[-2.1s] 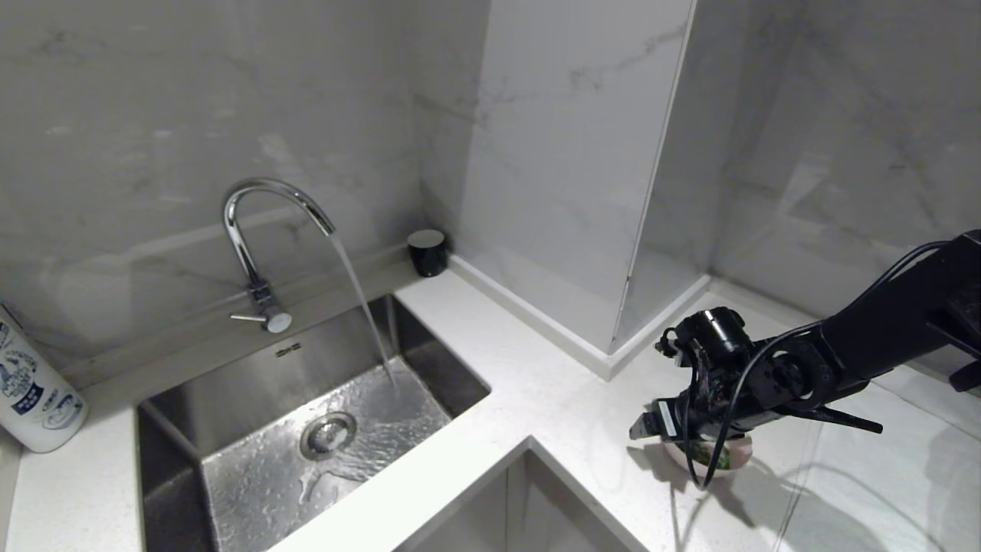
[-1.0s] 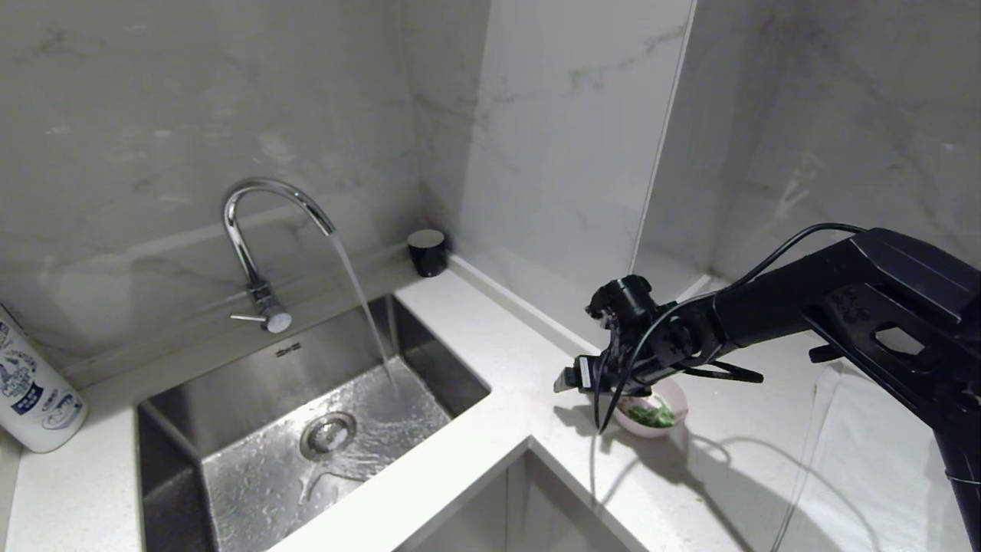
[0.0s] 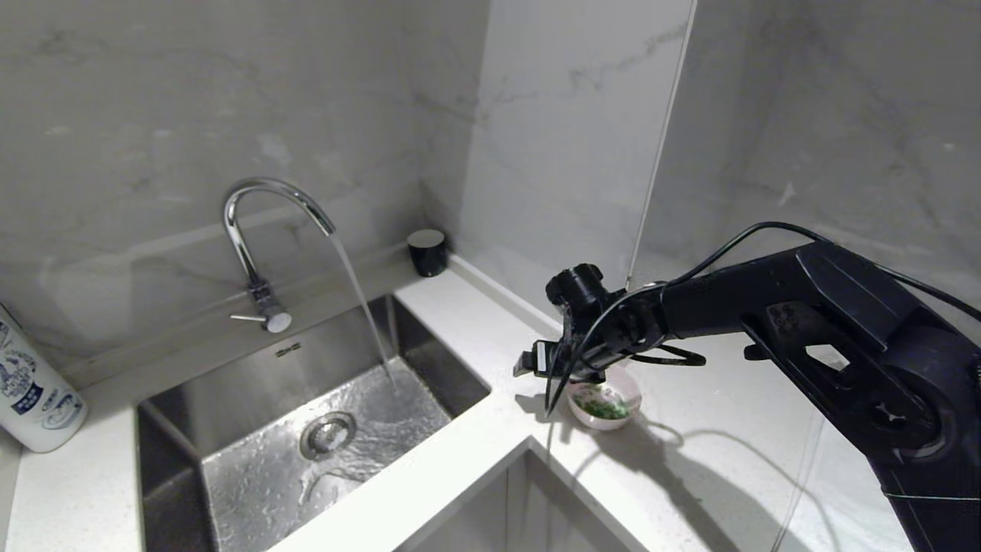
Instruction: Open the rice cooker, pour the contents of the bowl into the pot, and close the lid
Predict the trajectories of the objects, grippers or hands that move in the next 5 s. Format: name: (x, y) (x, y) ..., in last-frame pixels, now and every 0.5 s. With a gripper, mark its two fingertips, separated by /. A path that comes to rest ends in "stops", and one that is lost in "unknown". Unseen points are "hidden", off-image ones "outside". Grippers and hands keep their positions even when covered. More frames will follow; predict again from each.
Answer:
robot's left gripper: outside outside outside (32, 471)/(36, 473) (253, 268)/(256, 269) (420, 242)/(422, 242) (499, 265)/(501, 266) (520, 292)/(522, 292) (519, 293)/(521, 293) (521, 291)/(523, 291) (541, 320)/(543, 320)
robot's right gripper: (514, 371)/(571, 377) (527, 365)/(587, 371) (583, 289)/(654, 302) (849, 290)/(945, 291) outside outside outside outside outside outside outside

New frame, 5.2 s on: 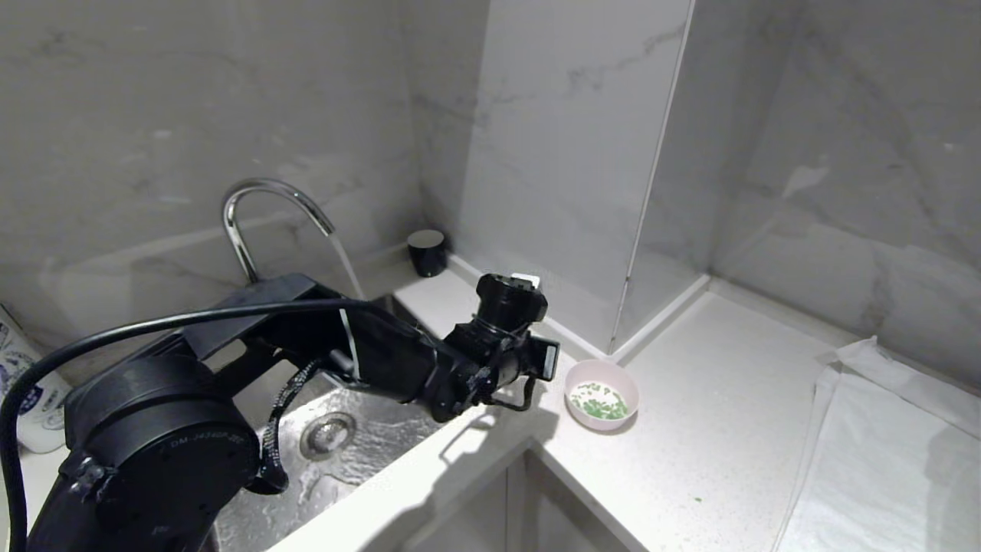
pink bowl with rice and chopped greens: (602, 396) (602, 396) (602, 396) (602, 396) (603, 398) (607, 404) (595, 407) (556, 406) (517, 405) (460, 396) (397, 381)
robot's left gripper: (537, 343)/(539, 344) (547, 344)/(577, 351) (539, 373)/(588, 386) (553, 385)/(610, 403) (555, 390)/(599, 404) (572, 403)/(575, 404) (565, 407)/(567, 408) (533, 405)/(536, 406) (491, 394)/(494, 395) (427, 388)/(430, 388) (363, 390)/(365, 389)

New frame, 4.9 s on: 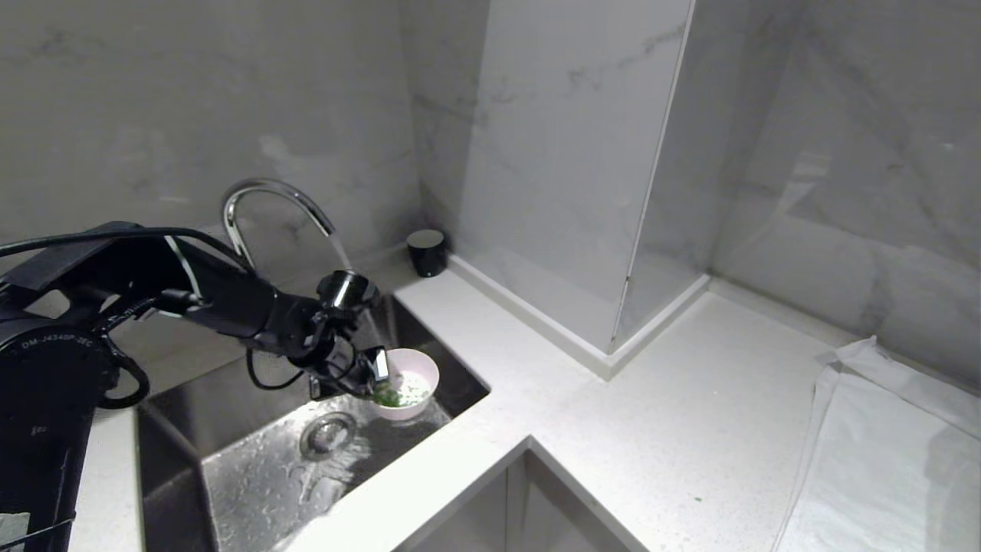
pink bowl with rice and chopped greens: (402, 383) (365, 363) (354, 353) (358, 341) (363, 334) (362, 329) (360, 326) (361, 331) (360, 331) (359, 330) (360, 339)
robot's left gripper: (369, 390)/(372, 389) (330, 375)/(333, 374) (325, 366)/(327, 365) (329, 354)/(331, 353) (335, 348)/(337, 346) (337, 343)/(339, 342) (335, 340)/(337, 338) (334, 346)/(336, 345) stops

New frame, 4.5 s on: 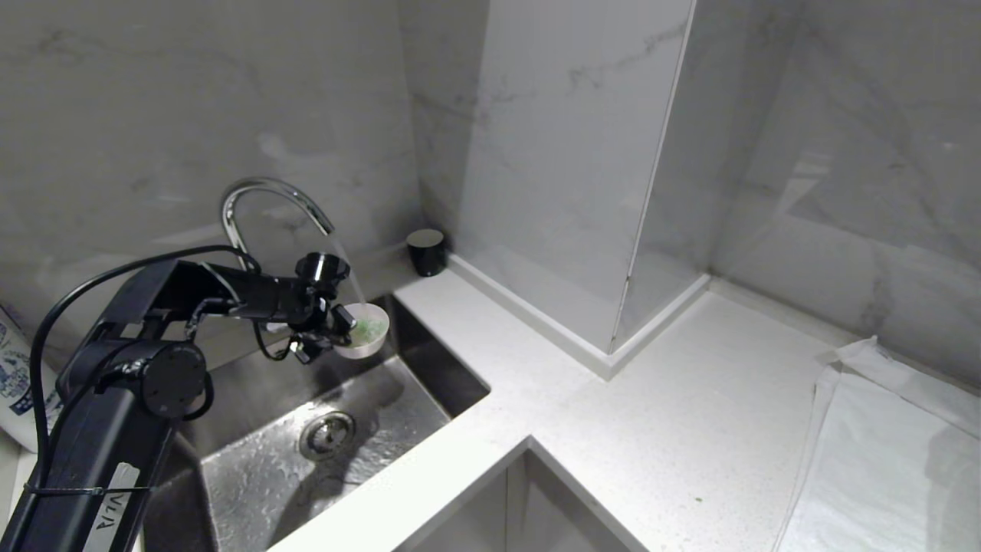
pink bowl with rice and chopped greens: (359, 330) (360, 340) (378, 344) (417, 347) (463, 359) (501, 381) (540, 403) stops
robot's left gripper: (332, 345)/(334, 343) (332, 353)/(334, 351) (347, 361)/(349, 359) (391, 360)/(394, 359) (441, 361)/(443, 360) (483, 384)/(485, 383) (506, 405)/(509, 404) (493, 408)/(520, 398) (465, 391)/(512, 371) (443, 396)/(502, 373) (365, 389)/(431, 361)

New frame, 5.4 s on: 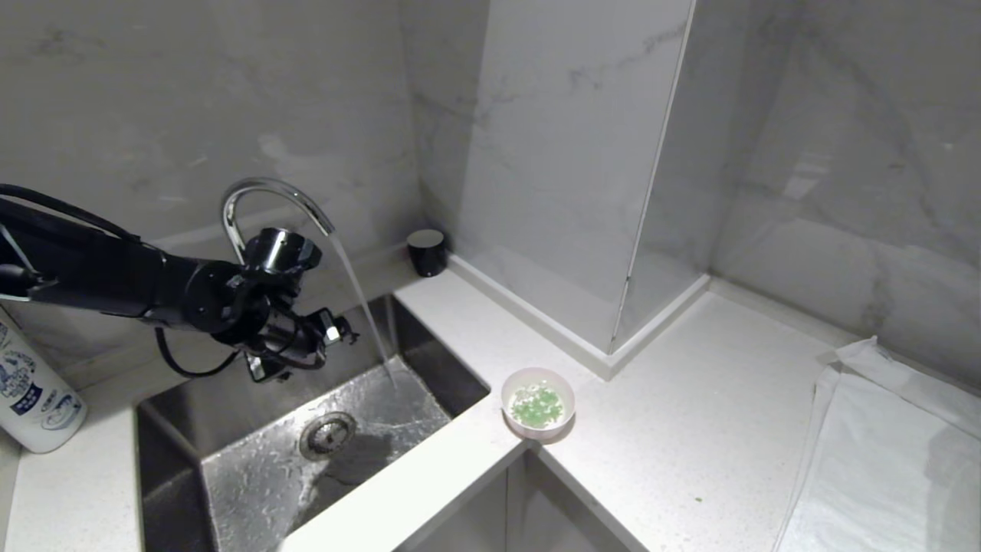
robot's left gripper: (287, 376)/(352, 342) (247, 359)/(285, 340) (248, 345)/(250, 344) (239, 340)/(241, 339) (241, 323)/(243, 322) (241, 320)/(243, 319) (237, 316)/(239, 315) (241, 321)/(242, 320) (276, 326)/(278, 324) (318, 321)/(320, 321) (279, 309)/(281, 309)

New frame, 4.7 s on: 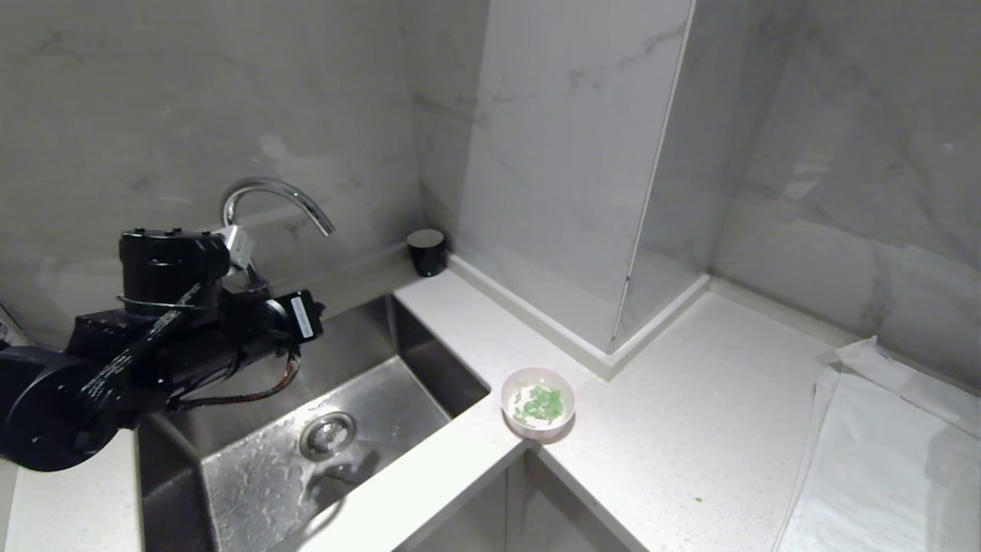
pink bowl with rice and chopped greens: (538, 403) (538, 403) (538, 403) (538, 403) (538, 403) (534, 392) (526, 368) (439, 367) (273, 407) (92, 480) (5, 527)
chrome faucet lever: hidden hidden (258, 317) (258, 317) (258, 317) (261, 311) (268, 297) (160, 327) (5, 393) hidden hidden
robot's left gripper: (315, 313)/(317, 313) (239, 309)/(242, 309) outside outside outside stops

